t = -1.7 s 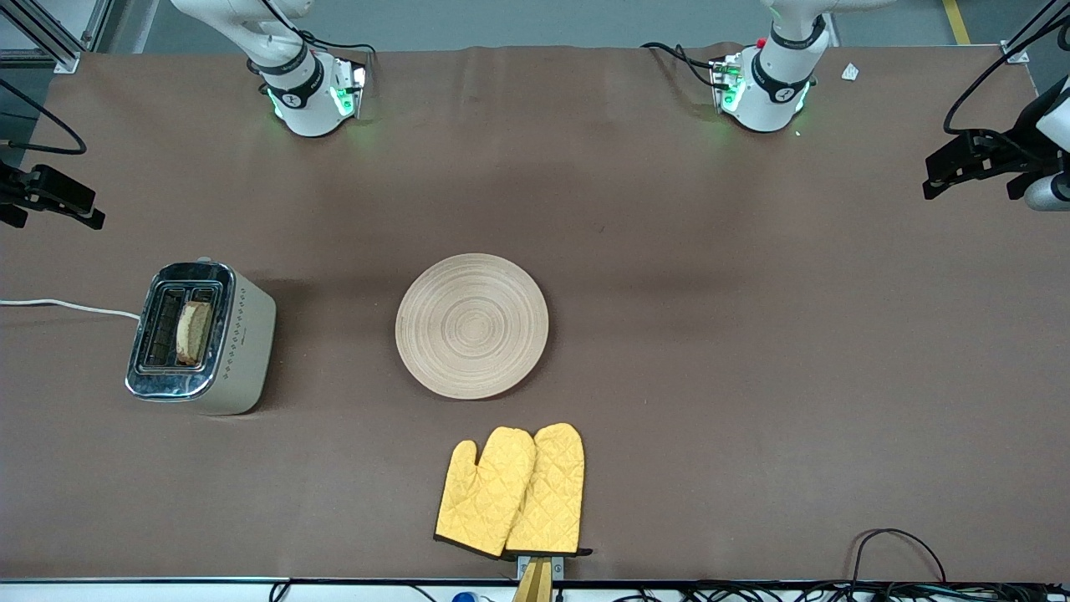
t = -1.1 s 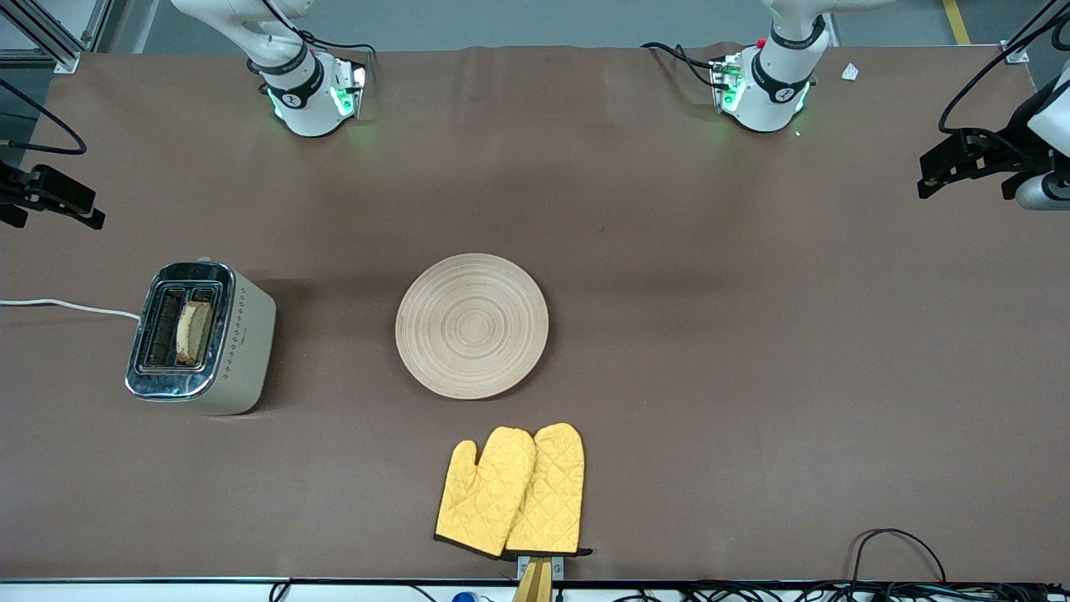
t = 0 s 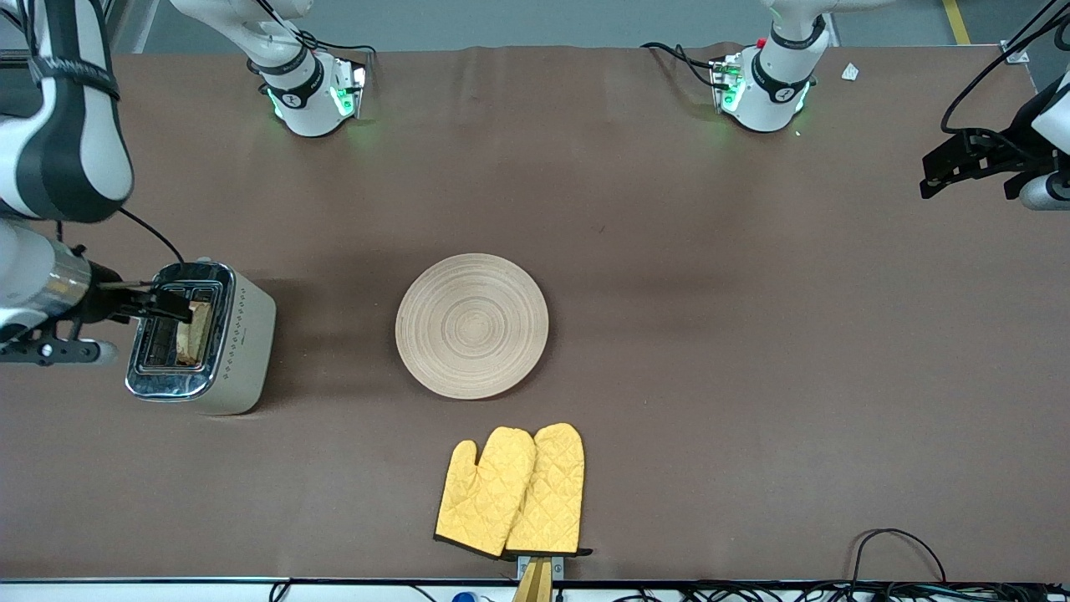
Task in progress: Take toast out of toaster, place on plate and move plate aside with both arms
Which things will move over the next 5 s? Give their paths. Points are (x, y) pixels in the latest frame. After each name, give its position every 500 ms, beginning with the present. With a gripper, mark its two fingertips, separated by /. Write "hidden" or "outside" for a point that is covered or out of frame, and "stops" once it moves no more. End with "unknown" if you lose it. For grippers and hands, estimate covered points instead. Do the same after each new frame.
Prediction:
slice of toast: (197, 333) (197, 333) (197, 333) (196, 334) (168, 336) (205, 344) (299, 356) (398, 362) (475, 361) (490, 347) (463, 340)
robot's left gripper: (926, 192)/(1003, 193) (926, 192)/(1003, 193) (924, 192)/(1001, 193) (919, 191)/(996, 193) (919, 191)/(996, 193) (919, 191)/(996, 193) (918, 191)/(995, 193) (904, 189)/(981, 193) stops
robot's right gripper: (129, 318)/(187, 318) (162, 323)/(215, 323) (177, 321)/(202, 322) (186, 321)/(191, 321) (159, 321)/(164, 322) (149, 311)/(154, 311) (276, 333)/(279, 333) (379, 339)/(382, 338) (479, 342)/(482, 342) (473, 330)/(475, 330) (432, 327)/(434, 326)

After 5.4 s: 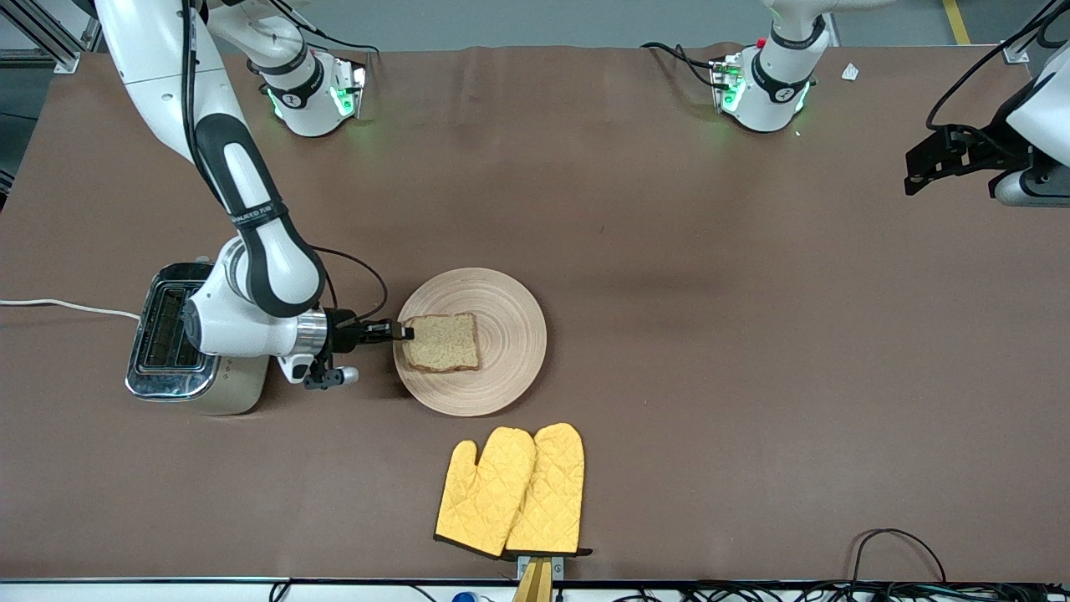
slice of toast: (441, 341) (438, 346) (438, 346) (438, 346) (438, 346) (438, 346) (438, 346) (438, 346) (438, 346) (442, 341) (470, 372)
round wooden plate: (470, 341) (470, 341) (470, 341) (470, 341) (470, 341) (470, 341) (470, 341) (470, 341) (470, 341) (471, 341) (501, 371)
robot's left gripper: (910, 188)/(987, 191) (915, 187)/(992, 189) (867, 205)/(935, 214) (735, 309)/(778, 324) (654, 338)/(679, 353) (596, 330)/(613, 345) (564, 331)/(576, 343) (542, 335)/(552, 343) (530, 340)/(536, 343) (532, 344)/(533, 345) (543, 365)/(545, 367)
robot's right gripper: (410, 333)/(413, 333) (348, 336)/(372, 331) (250, 320)/(291, 313) (102, 273)/(159, 268) outside/(58, 241) outside/(55, 220) (10, 223)/(86, 224) (29, 218)/(101, 219) stops

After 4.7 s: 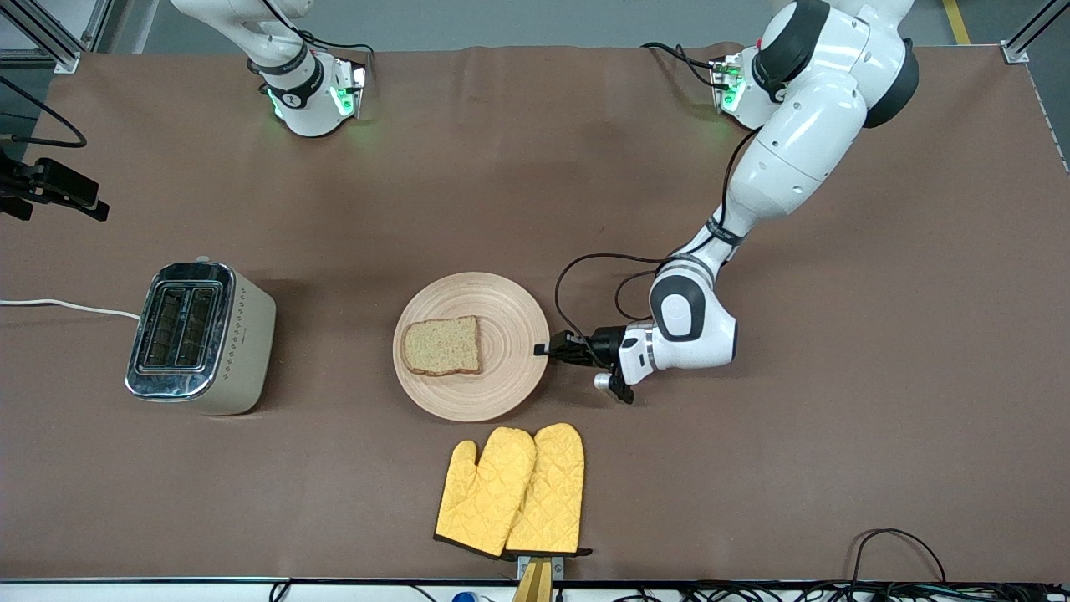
slice of toast: (441, 346) (497, 398) (645, 391) (707, 378) (756, 369) (764, 378) stops
round wooden plate: (471, 346) (531, 395) (679, 389) (739, 375) (786, 364) (794, 374) stops
robot's left gripper: (533, 351)/(535, 352) (597, 391)/(598, 392) (754, 389)/(755, 390) (855, 363)/(855, 364) (848, 359)/(848, 360) (860, 367)/(860, 368) (861, 371)/(861, 375) (915, 378)/(916, 387) (943, 364)/(966, 364) (853, 334)/(900, 320) (853, 285)/(919, 278)
robot's right gripper: (32, 213)/(103, 214) (33, 213)/(104, 214) (33, 213)/(104, 214) (34, 214)/(105, 214) (34, 214)/(105, 214) (37, 214)/(108, 214) (38, 214)/(108, 214) (47, 214)/(117, 212) stops

